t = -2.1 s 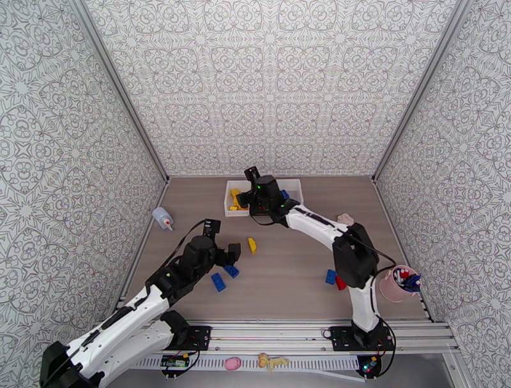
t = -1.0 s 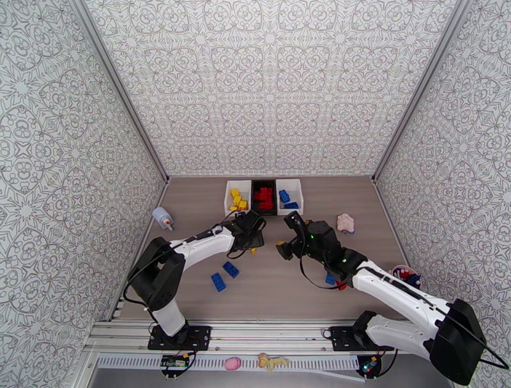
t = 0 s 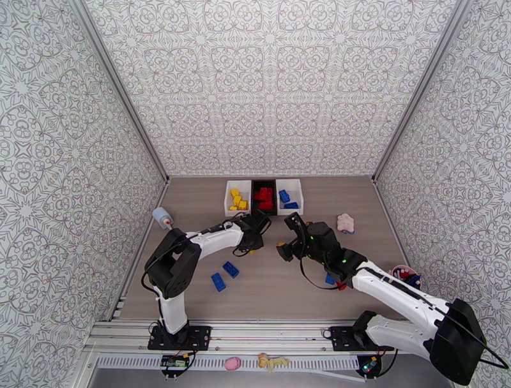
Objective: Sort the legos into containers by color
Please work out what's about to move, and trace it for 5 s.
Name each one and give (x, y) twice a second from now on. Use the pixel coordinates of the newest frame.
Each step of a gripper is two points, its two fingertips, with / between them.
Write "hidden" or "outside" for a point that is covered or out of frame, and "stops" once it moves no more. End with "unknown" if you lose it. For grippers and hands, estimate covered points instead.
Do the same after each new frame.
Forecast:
yellow curved lego: (252, 245) hidden hidden hidden hidden (243, 196) stops
short blue lego brick: (331, 277) (331, 277) (331, 277) (331, 277) (331, 277) (331, 277) (330, 277) (330, 277) (330, 277) (327, 276) (319, 265)
red lego brick: (340, 282) (340, 282) (340, 282) (340, 282) (340, 282) (340, 282) (343, 282) (347, 281) (350, 281) stops
left gripper: (248, 247)/(256, 247) (239, 223)/(247, 224) (236, 213)/(247, 214) (232, 203)/(247, 204) (237, 204)/(254, 208) (257, 224)/(274, 241) (263, 231)/(277, 252) (268, 236)/(279, 261) (273, 242)/(281, 270) (273, 243)/(280, 271) (270, 244)/(277, 272)
right gripper: (279, 244)/(308, 223) (270, 239)/(300, 218) (272, 232)/(304, 214) (275, 226)/(308, 210) (287, 226)/(320, 216) (316, 242)/(346, 240) (317, 252)/(346, 254) (315, 261)/(343, 266) (314, 271)/(340, 279) (316, 273)/(337, 279) (313, 264)/(325, 268)

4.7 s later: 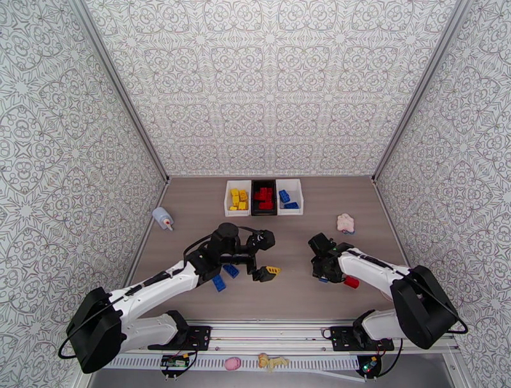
short blue lego brick: (324, 275) (314, 256) hidden hidden (290, 194) hidden hidden (291, 196) stops
left gripper: (273, 243)/(280, 271) (267, 244)/(274, 272) (259, 241)/(270, 267) (256, 240)/(269, 265) (250, 240)/(265, 262) (229, 248)/(250, 258) (210, 259)/(235, 260) (206, 279)/(229, 275) (209, 283)/(226, 279) stops
right gripper: (318, 275)/(331, 279) (308, 255)/(320, 259) (287, 199)/(298, 200) (284, 193)/(296, 194) (281, 192)/(296, 191) (275, 204)/(297, 196) (269, 217)/(297, 202) (266, 232)/(291, 210) (266, 232)/(291, 210) (267, 232)/(291, 211) (271, 233)/(299, 213)

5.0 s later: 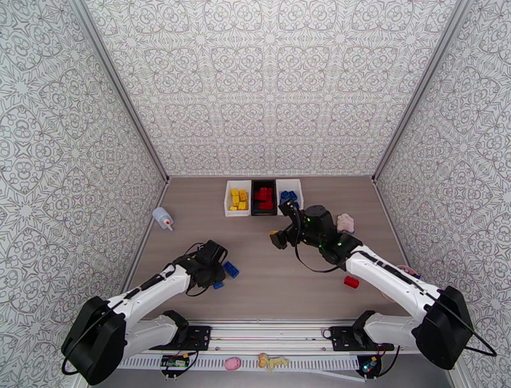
red lego brick: (351, 282) (351, 282) (351, 282) (351, 282) (351, 282) (351, 282) (351, 282) (351, 282) (350, 281) (349, 278) (344, 267)
long blue lego brick: (216, 280) hidden hidden hidden (291, 202) stops
left gripper: (211, 282)/(222, 279) (234, 248)/(244, 247) (258, 215)/(267, 215) (278, 188)/(287, 188) (267, 189)/(290, 191) (274, 200)/(291, 213) (283, 230)/(290, 256) (286, 239)/(288, 267) (286, 240)/(287, 269) (283, 241)/(285, 271) (271, 242)/(276, 271)
right gripper: (271, 233)/(299, 213) (280, 231)/(310, 215) (289, 229)/(321, 216) (298, 228)/(331, 217) (310, 232)/(343, 232) (327, 248)/(354, 250) (342, 265)/(358, 290) (343, 271)/(356, 295) (344, 274)/(353, 290) (345, 272)/(352, 285) (333, 253)/(341, 264)

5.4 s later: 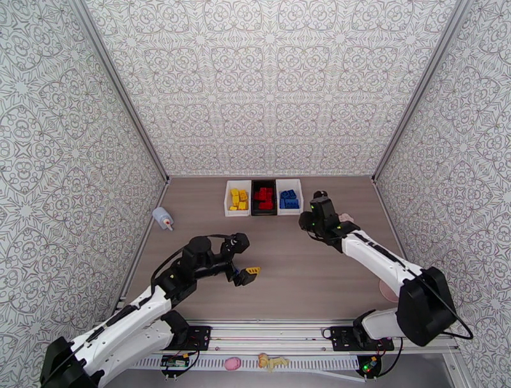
long blue lego brick: (231, 269) (231, 269) hidden (231, 269) (231, 269) (228, 270) (226, 271) hidden (280, 192) (291, 186) (292, 191)
left gripper: (248, 244)/(259, 270) (233, 242)/(250, 263) (224, 244)/(246, 259) (214, 248)/(240, 250) (216, 264)/(238, 264) (219, 268)/(234, 267) (222, 267)/(233, 266) (235, 243)/(245, 243) (267, 204)/(278, 206) (283, 189)/(294, 191) (273, 193)/(295, 195)
right gripper: (303, 221)/(314, 223) (269, 199)/(279, 199) (261, 196)/(273, 196) (258, 189)/(280, 186) (264, 200)/(289, 194) (266, 201)/(290, 195) (269, 204)/(295, 197) (280, 215)/(311, 204) (294, 224)/(325, 213) (299, 227)/(331, 216) (301, 225)/(334, 216)

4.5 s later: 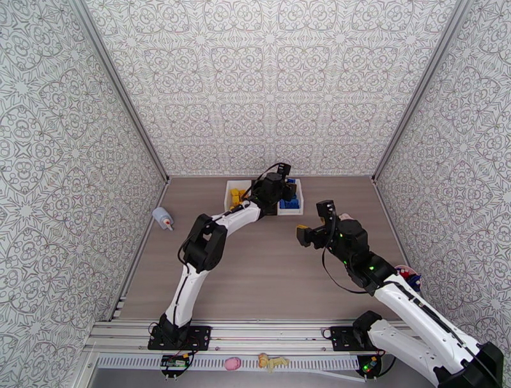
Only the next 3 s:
left gripper: (283, 189)/(294, 191) (273, 193)/(295, 195) (247, 204)/(270, 213) (201, 216)/(231, 223) (175, 226)/(206, 227) (170, 224)/(201, 223) (169, 223)/(201, 222)
right gripper: (299, 227)/(331, 216) (301, 225)/(334, 216) (314, 221)/(349, 218) (327, 218)/(361, 219) (330, 222)/(363, 222) stops

